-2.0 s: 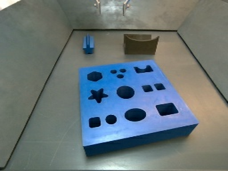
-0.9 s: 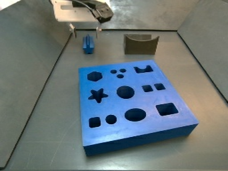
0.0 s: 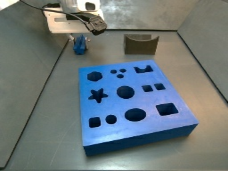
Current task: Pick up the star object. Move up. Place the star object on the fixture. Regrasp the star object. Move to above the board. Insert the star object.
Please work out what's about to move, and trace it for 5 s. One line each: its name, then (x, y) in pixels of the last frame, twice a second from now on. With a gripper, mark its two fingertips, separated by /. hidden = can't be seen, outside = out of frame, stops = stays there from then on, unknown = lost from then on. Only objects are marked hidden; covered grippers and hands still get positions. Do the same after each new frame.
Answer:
blue star-shaped peg: (80, 45) (79, 45) (79, 45) (78, 39) (77, 32) (75, 22) (73, 12) (72, 1) (82, 0) hidden hidden
gripper: (86, 48)/(77, 48) (85, 49)/(76, 49) (86, 48)/(77, 49) (85, 44)/(76, 44) (84, 35)/(74, 35) (83, 27)/(73, 27) (82, 15)/(71, 15) (81, 2)/(70, 2) outside outside outside

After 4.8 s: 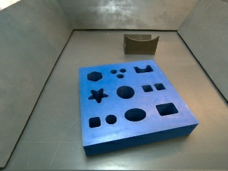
blue star-shaped peg: hidden hidden hidden (125, 1) (130, 1) (135, 1) (140, 1) (140, 15) (140, 26) (140, 29) (141, 33)
gripper: outside outside (123, 0)/(113, 0) (131, 2)/(121, 1) (138, 2)/(128, 2) (143, 2)/(133, 2) (147, 2)/(136, 2) (146, 18)/(136, 18) (145, 33)/(136, 32) (146, 37)/(137, 36) (153, 30)/(132, 29)

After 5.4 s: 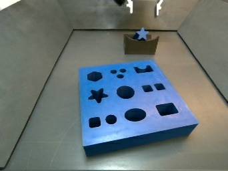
gripper: (156, 17)/(134, 16) (160, 6)/(136, 4) (163, 2)/outside (163, 2)/outside (162, 1)/outside outside outside outside (153, 13)/(130, 12) (151, 27)/(130, 27) (150, 37)/(130, 38)

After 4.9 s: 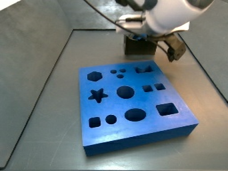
blue star-shaped peg: (141, 35) (141, 35) (143, 28) (147, 14) (150, 1) hidden hidden hidden hidden hidden (102, 5)
gripper: (150, 36)/(129, 37) (150, 38)/(130, 38) (149, 30)/(139, 30) (154, 14)/(144, 14) outside outside outside outside outside outside outside

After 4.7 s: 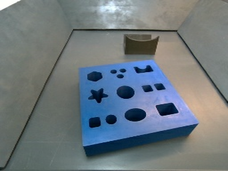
blue star-shaped peg: hidden (102, 5) (89, 39) (94, 47) (97, 57) (99, 66) (101, 71) (101, 69) (100, 67) (97, 71) (97, 70)
gripper: outside outside (104, 35)/(80, 31) (108, 49)/(87, 44) (110, 55)/(90, 51) (111, 71)/(92, 67) (113, 69)/(95, 66) (110, 66)/(92, 66) (110, 63)/(92, 64) (107, 67)/(89, 68) (108, 67)/(90, 67)

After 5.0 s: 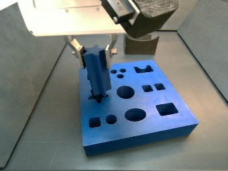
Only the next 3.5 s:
blue star-shaped peg: (97, 70) (93, 74) (92, 76) (94, 77) (94, 80) (92, 85) (91, 90) (89, 94)
blue board with shaped holes: (132, 106) (132, 106) (132, 106) (132, 106) (131, 106) (129, 108) (128, 109) (126, 109)
gripper: (108, 67)/(90, 67) (105, 69)/(87, 69) (100, 75)/(83, 74) (105, 75)/(88, 73) (102, 76)/(86, 74) (99, 83)/(83, 80) (100, 93)/(84, 89) (100, 97)/(85, 93)

